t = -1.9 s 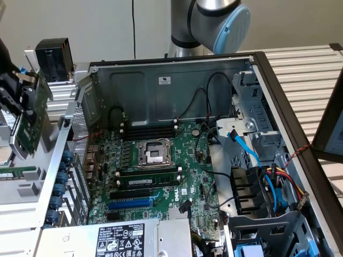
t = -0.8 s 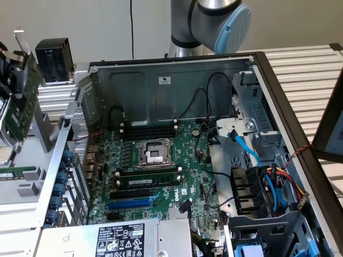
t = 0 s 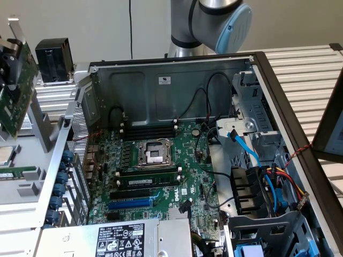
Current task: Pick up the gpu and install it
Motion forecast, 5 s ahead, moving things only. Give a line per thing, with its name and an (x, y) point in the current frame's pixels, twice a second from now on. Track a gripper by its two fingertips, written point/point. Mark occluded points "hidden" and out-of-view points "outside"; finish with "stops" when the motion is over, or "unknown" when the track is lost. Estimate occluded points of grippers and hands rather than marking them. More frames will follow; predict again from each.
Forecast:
green graphics card with black fan: (14, 92) (13, 88) (11, 85) (11, 84) (15, 79) (20, 74) (24, 68) (30, 66) (38, 69) (46, 71) (54, 74)
black two-finger gripper: (6, 99)/(16, 98) (4, 96)/(13, 95) (2, 94)/(12, 94) (2, 93)/(11, 93) (7, 85)/(17, 85) (12, 78)/(22, 77) (18, 70)/(27, 69) (24, 66)/(34, 65) (33, 68)/(43, 67) (42, 69)/(52, 68) (51, 71)/(61, 70)

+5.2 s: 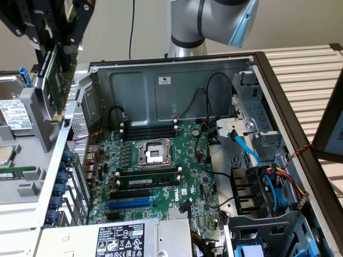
green graphics card with black fan: (57, 75) (69, 77) (81, 79) (96, 80) (110, 78) (121, 71) (130, 65) (143, 61) (155, 56) (156, 50) (157, 46)
black two-finger gripper: (54, 72)/(64, 71) (66, 74)/(77, 73) (80, 75)/(90, 75) (94, 76)/(105, 76) (108, 75)/(120, 76) (117, 69)/(130, 70) (126, 64)/(139, 65) (138, 61)/(152, 63) (149, 58)/(163, 59) (151, 53)/(164, 55) (152, 49)/(165, 51)

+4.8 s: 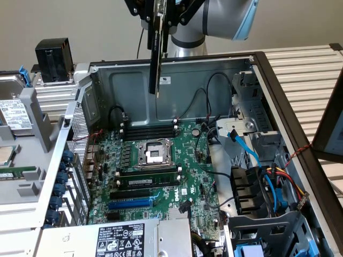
green graphics card with black fan: (156, 47) (158, 44) (159, 43) (159, 43) (160, 43) (161, 43) (162, 42) (162, 43) (161, 44) (159, 45) (158, 46)
black two-finger gripper: (151, 50)/(165, 52) (152, 47)/(166, 49) (153, 45)/(166, 47) (153, 45)/(166, 47) (154, 45)/(167, 47) (154, 45)/(168, 47) (155, 45)/(168, 46) (156, 45)/(169, 46) (155, 46)/(167, 47) (154, 48)/(166, 47) (152, 51)/(165, 49)

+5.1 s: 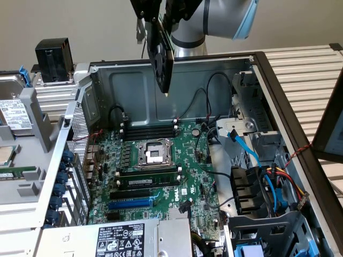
green graphics card with black fan: (158, 47) (159, 47) (160, 48) (161, 48) (161, 49) (161, 49) (162, 50) (162, 51) (162, 52) stops
black two-finger gripper: (152, 51)/(165, 49) (154, 53)/(166, 50) (156, 55)/(168, 51) (157, 56)/(168, 51) (157, 56)/(168, 52) (158, 57)/(168, 52) (159, 58)/(169, 53) (160, 59)/(169, 54) (161, 60)/(169, 55) (163, 61)/(169, 56) (164, 62)/(170, 57)

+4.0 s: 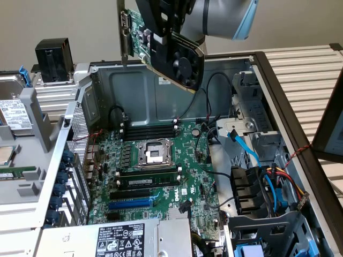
green graphics card with black fan: (162, 52) (162, 53) (162, 54) (162, 56) (162, 57) (162, 58) (162, 59) (162, 60) stops
black two-finger gripper: (161, 60)/(169, 55) (163, 61)/(169, 56) (164, 62)/(170, 57) (166, 64)/(170, 58) (168, 65)/(171, 59) (169, 66)/(171, 60) (170, 67)/(171, 61) (171, 68)/(172, 61) stops

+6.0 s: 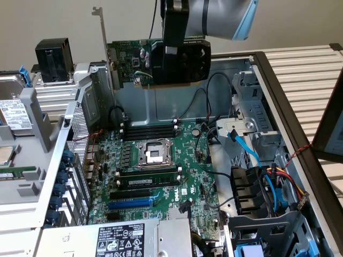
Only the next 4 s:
green graphics card with black fan: (159, 63) (156, 68) (153, 73) (150, 78) (147, 82) (144, 88) (142, 94) (141, 100) (139, 105)
black two-finger gripper: (170, 70)/(171, 64) (167, 75)/(167, 69) (163, 80)/(164, 73) (160, 85)/(160, 78) (157, 89)/(158, 82) (154, 94)/(155, 87) (152, 100)/(153, 93) (151, 105)/(152, 99) (150, 111)/(150, 105)

